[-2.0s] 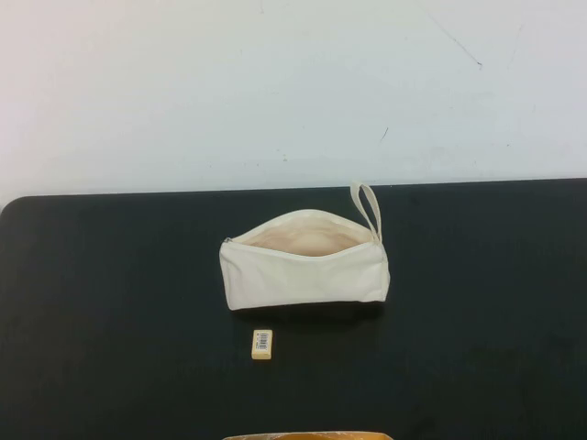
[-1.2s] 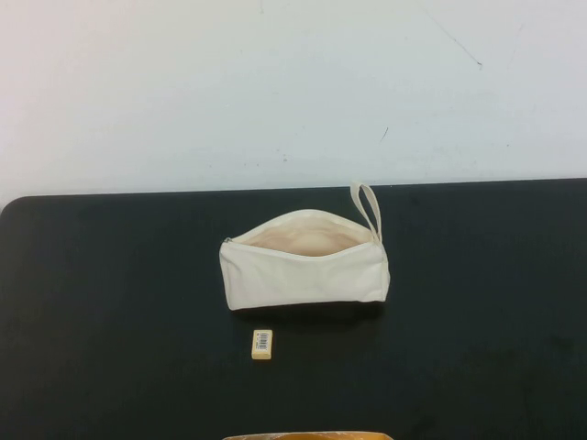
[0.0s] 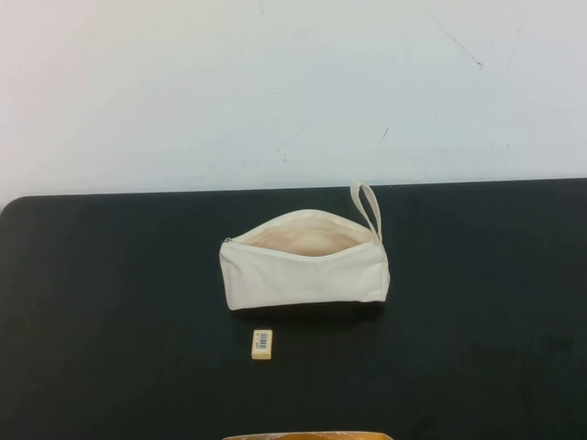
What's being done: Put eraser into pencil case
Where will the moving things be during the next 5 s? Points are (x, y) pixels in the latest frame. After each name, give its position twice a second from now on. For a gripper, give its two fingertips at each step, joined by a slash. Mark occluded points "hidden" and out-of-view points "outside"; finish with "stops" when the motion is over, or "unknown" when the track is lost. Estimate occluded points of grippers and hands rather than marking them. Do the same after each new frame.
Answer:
robot's left gripper: outside outside outside outside outside outside outside outside outside (116, 378)/(116, 378) (228, 340)/(253, 347)

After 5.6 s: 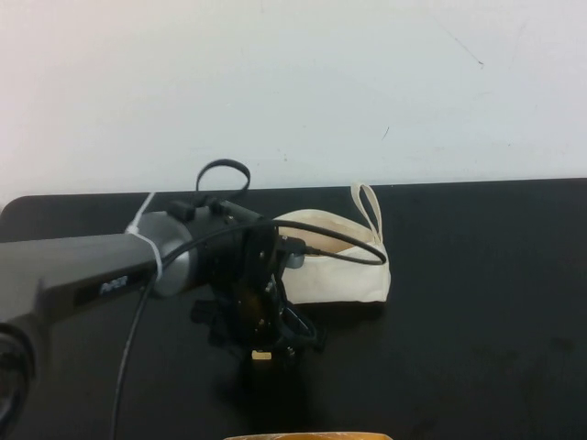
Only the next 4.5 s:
small yellow eraser: (262, 345) (263, 349) (279, 370) hidden hidden hidden hidden hidden hidden hidden
robot's left gripper: (250, 354)/(291, 363) (258, 357)/(273, 361) (294, 304)/(310, 308) (301, 229)/(324, 238) (279, 154)/(283, 155) (36, 16)/(36, 16) outside outside outside outside

